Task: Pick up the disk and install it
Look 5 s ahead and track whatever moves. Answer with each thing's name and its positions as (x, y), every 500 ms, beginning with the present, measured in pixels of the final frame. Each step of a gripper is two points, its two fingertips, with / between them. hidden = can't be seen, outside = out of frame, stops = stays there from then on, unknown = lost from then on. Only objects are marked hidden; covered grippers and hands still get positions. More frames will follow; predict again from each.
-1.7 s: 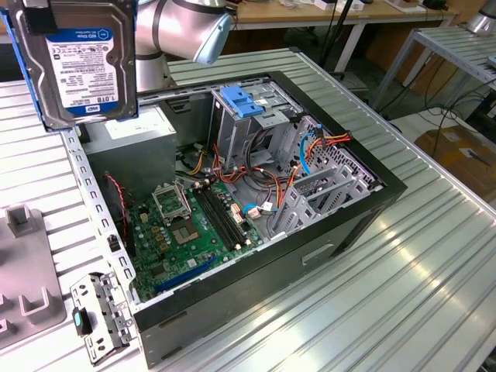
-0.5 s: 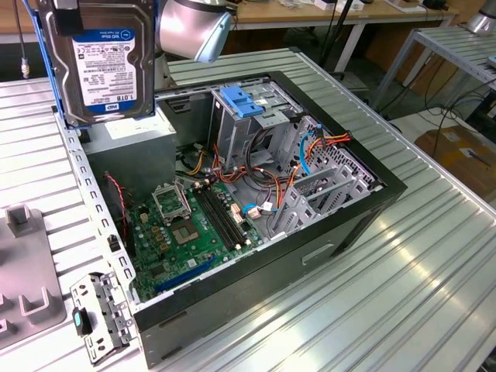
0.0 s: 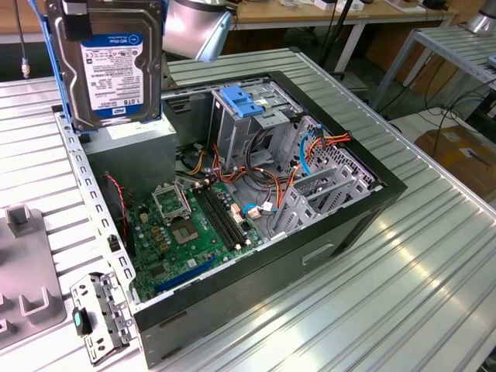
hard disk in blue caddy: (103, 60) (119, 60) (139, 61) (161, 62) (166, 63) (170, 63) (172, 64) stops
gripper: (74, 30)/(81, 44) (94, 30)/(101, 43) (113, 29)/(121, 42) (135, 31)/(143, 43) (140, 33)/(149, 45) (145, 33)/(154, 46) (146, 33)/(154, 46) stops

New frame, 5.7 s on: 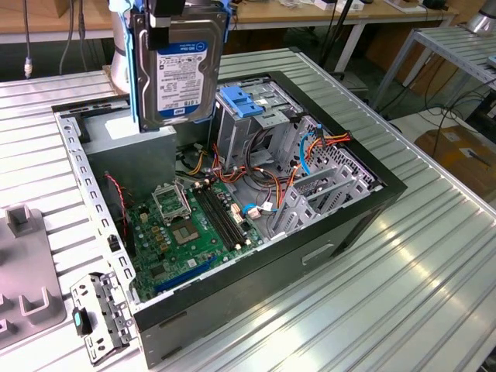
hard disk in blue caddy: (175, 69) (183, 69) (191, 70) (200, 69) (210, 68) (214, 70) (219, 77) (229, 89) (243, 96) (260, 100) (271, 105)
gripper: (149, 38)/(158, 50) (153, 41)/(162, 55) (159, 41)/(169, 54) (175, 40)/(185, 52) (189, 38)/(199, 50) (190, 39)/(200, 51) (197, 47)/(208, 60) (208, 60)/(219, 74) (220, 69)/(232, 83) (241, 71)/(253, 86) (254, 75)/(267, 89)

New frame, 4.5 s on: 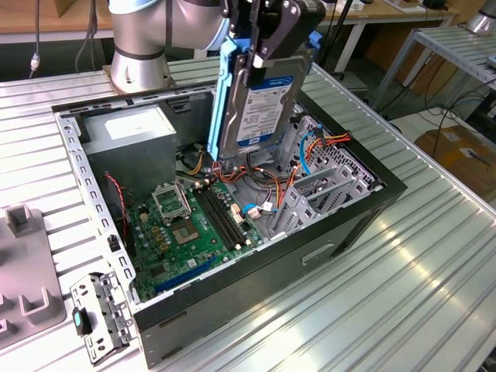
hard disk in blue caddy: (260, 100) (271, 105) (283, 112) (298, 119) (316, 119) (331, 123) (342, 129) (344, 134) (345, 139) (344, 143) (343, 144)
gripper: (241, 71)/(253, 86) (254, 75)/(267, 89) (265, 86)/(278, 101) (283, 92)/(297, 107) (300, 92)/(314, 106) (320, 94)/(335, 108) (335, 101)/(350, 115) (340, 107)/(354, 121) (339, 114)/(353, 127) (339, 119)/(353, 132) (339, 121)/(352, 135)

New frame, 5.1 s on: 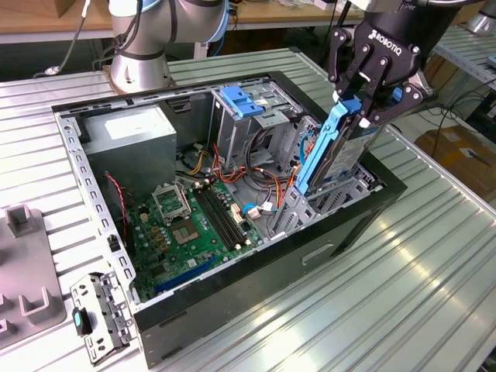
hard disk in blue caddy: (343, 144) (343, 145) (343, 145) (342, 143) (341, 143) (340, 146) (339, 148) (338, 151) (337, 154) stops
gripper: (338, 122)/(352, 135) (338, 122)/(352, 136) (338, 122)/(352, 135) (336, 120)/(350, 133) (336, 120)/(350, 133) (336, 122)/(349, 135) (335, 124)/(348, 138) (333, 128)/(347, 141) (331, 132)/(344, 146) (330, 135)/(343, 148) (329, 136)/(342, 149)

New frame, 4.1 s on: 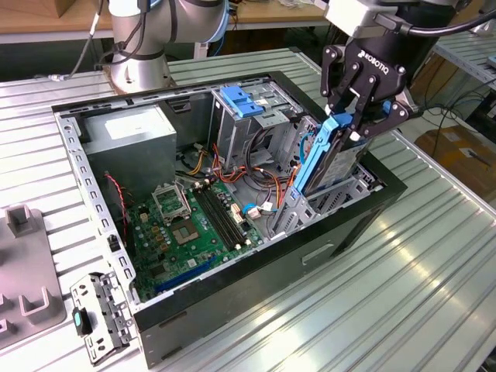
hard disk in blue caddy: (336, 154) (336, 155) (335, 156) (335, 157) (335, 157) (333, 161) (329, 168) (326, 177) (316, 192) (312, 199) (312, 199)
gripper: (331, 133)/(344, 146) (330, 135)/(343, 149) (329, 136)/(342, 149) (329, 137)/(341, 150) (329, 137)/(341, 150) (327, 140)/(340, 154) (324, 146)/(336, 159) (324, 146)/(336, 159) (321, 143)/(340, 162) (322, 150)/(335, 164) (324, 162)/(328, 165)

